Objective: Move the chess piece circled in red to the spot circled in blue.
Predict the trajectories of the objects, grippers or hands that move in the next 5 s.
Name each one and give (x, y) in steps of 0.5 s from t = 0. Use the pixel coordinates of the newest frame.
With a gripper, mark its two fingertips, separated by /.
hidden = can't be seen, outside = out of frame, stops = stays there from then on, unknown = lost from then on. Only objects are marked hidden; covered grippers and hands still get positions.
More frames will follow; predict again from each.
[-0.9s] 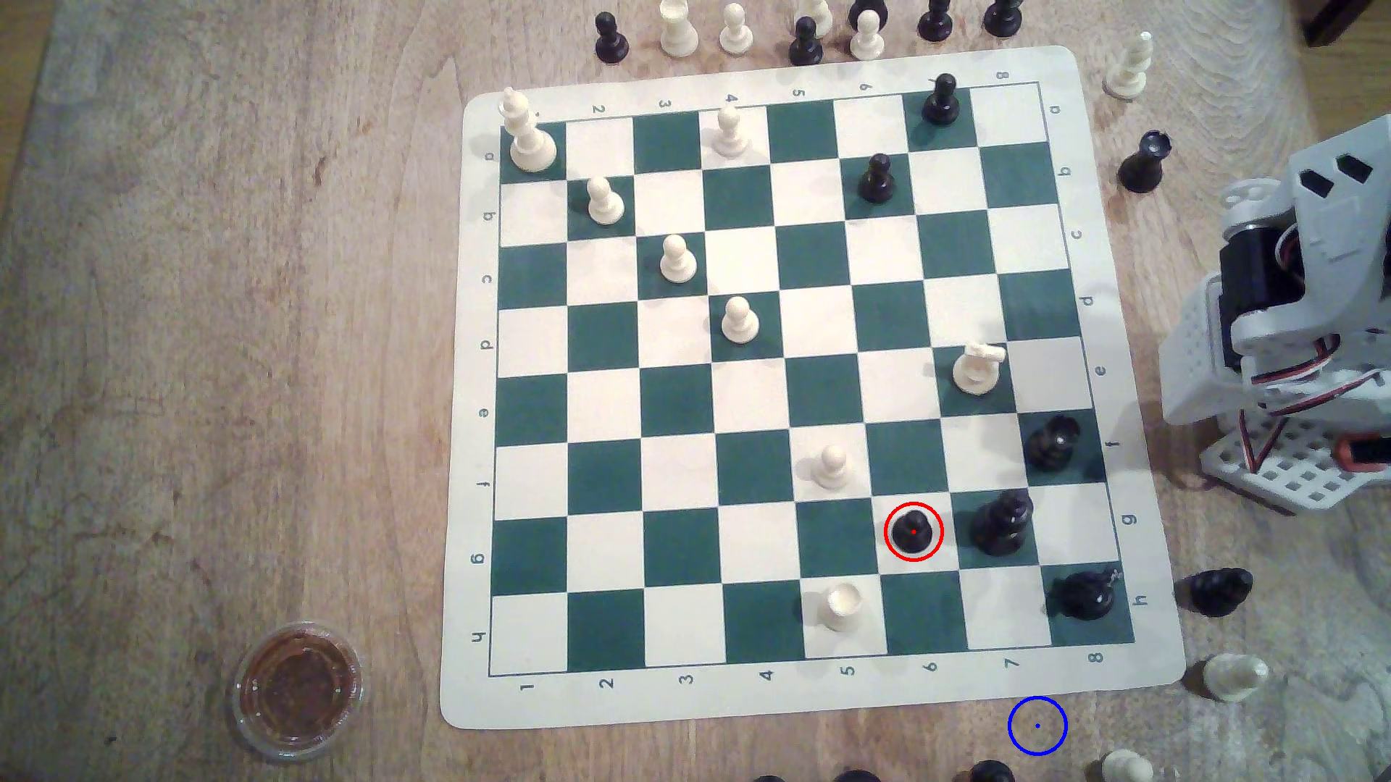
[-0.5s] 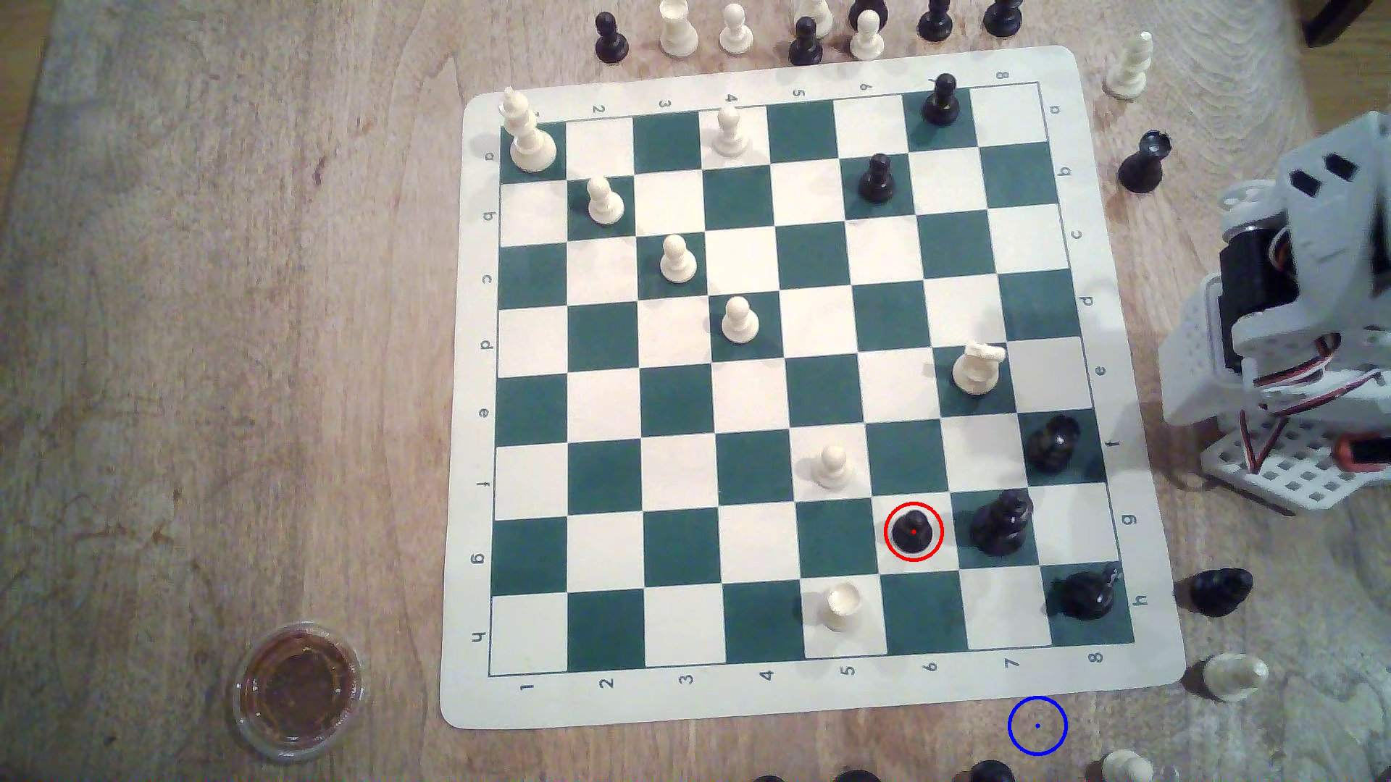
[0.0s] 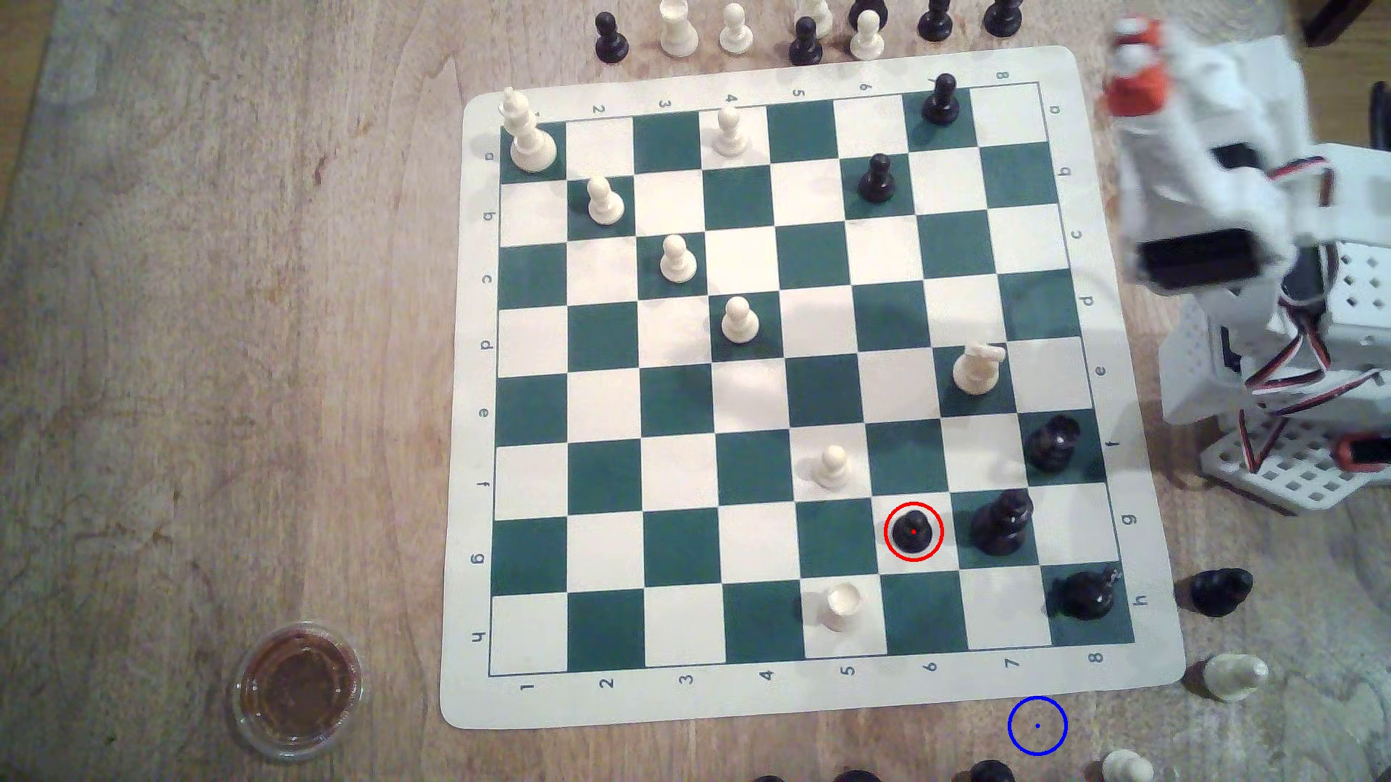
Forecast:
gripper: (1070, 81)/(1070, 81) (833, 276)/(833, 276) (885, 399)/(896, 401) (949, 490)/(984, 479) (936, 515)/(968, 501) (936, 531)/(970, 515) (911, 540)/(934, 529) (913, 549)/(933, 538) (916, 548)/(926, 542) (947, 559)/(957, 552) (1031, 695)/(1037, 683)

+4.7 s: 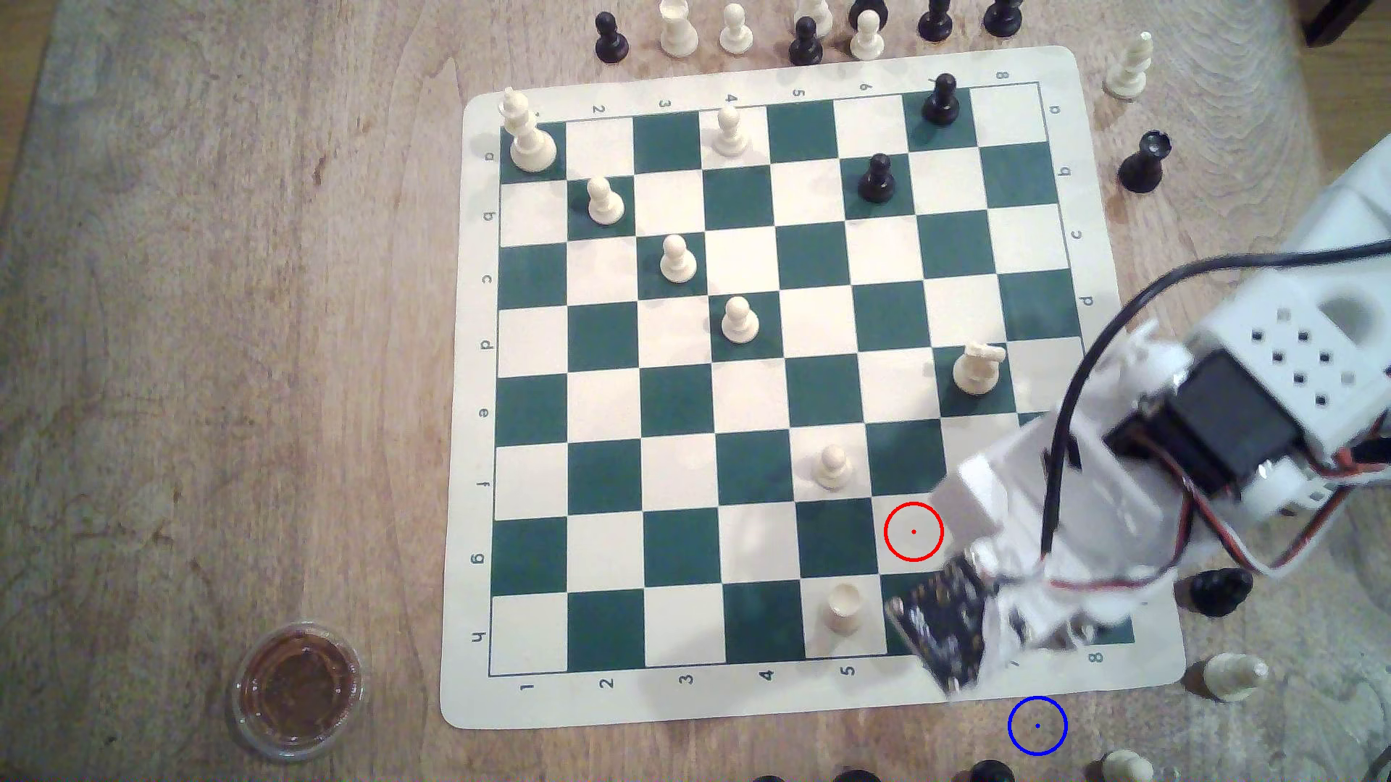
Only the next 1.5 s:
gripper: (971, 622)/(981, 613) (1070, 729)/(1075, 715) (1076, 757)/(1080, 744) (1065, 764)/(1070, 750)

